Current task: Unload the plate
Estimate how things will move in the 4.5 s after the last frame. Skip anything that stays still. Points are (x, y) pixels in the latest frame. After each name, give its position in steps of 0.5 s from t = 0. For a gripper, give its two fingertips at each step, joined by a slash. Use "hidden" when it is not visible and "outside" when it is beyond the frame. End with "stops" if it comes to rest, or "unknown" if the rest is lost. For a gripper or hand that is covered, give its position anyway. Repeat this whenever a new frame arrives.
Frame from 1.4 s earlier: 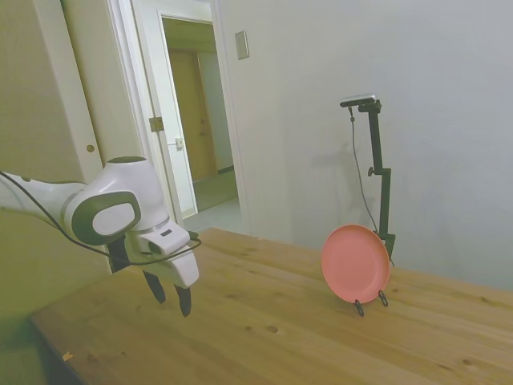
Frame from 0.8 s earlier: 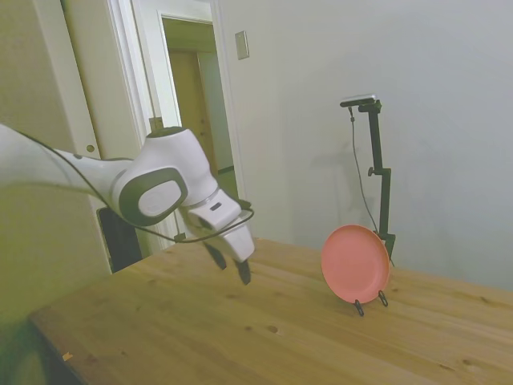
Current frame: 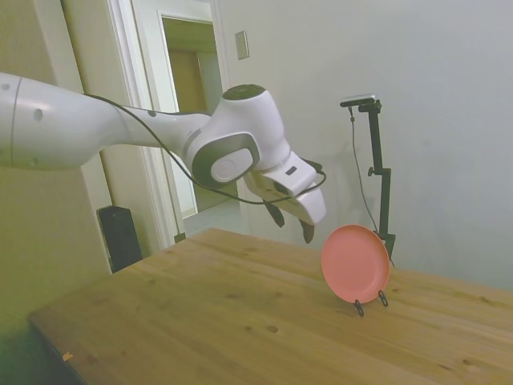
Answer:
pink plate: (355, 264) (355, 264) (355, 264) (355, 264) (355, 264) (358, 265) (350, 253) (312, 253) (286, 294) (294, 314)
gripper: (306, 241)/(281, 226) (343, 243)/(316, 228) (341, 249)/(315, 234) (340, 249)/(314, 235) (335, 248)/(323, 242) (333, 245)/(330, 244) (331, 230)/(331, 230) (283, 209)/(283, 209) (264, 281)/(264, 281) (270, 291)/(270, 291)

